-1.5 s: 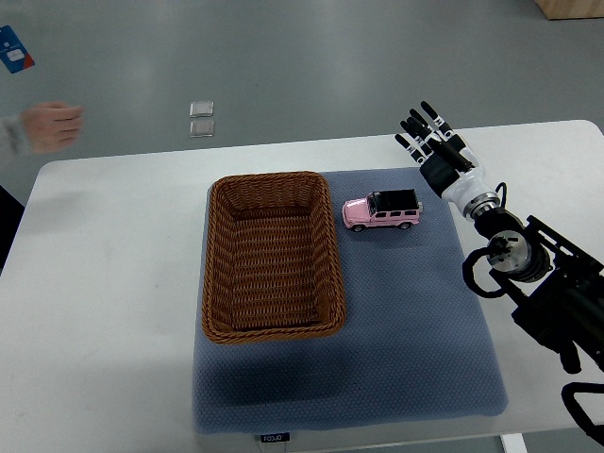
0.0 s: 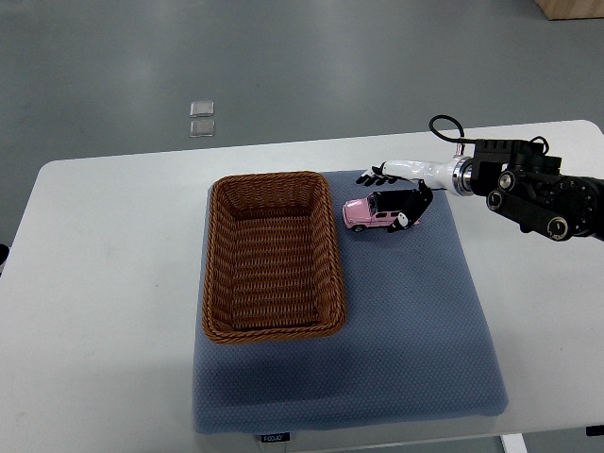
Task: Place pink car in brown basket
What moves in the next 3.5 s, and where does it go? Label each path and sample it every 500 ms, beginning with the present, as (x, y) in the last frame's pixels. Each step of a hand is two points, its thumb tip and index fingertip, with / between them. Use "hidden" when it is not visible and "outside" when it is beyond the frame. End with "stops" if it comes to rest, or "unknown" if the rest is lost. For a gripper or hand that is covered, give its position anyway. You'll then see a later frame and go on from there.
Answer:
pink toy car: (381, 210) (384, 213) (397, 162) (331, 180) (261, 215) (261, 231) (271, 235) (271, 235)
right robot hand: (390, 229)/(358, 181) (387, 229)/(362, 196) (399, 175)/(373, 145) (333, 192)/(306, 162) (265, 226)/(236, 195) (269, 245)/(238, 209) (275, 195)/(239, 136) (414, 100)/(407, 56)

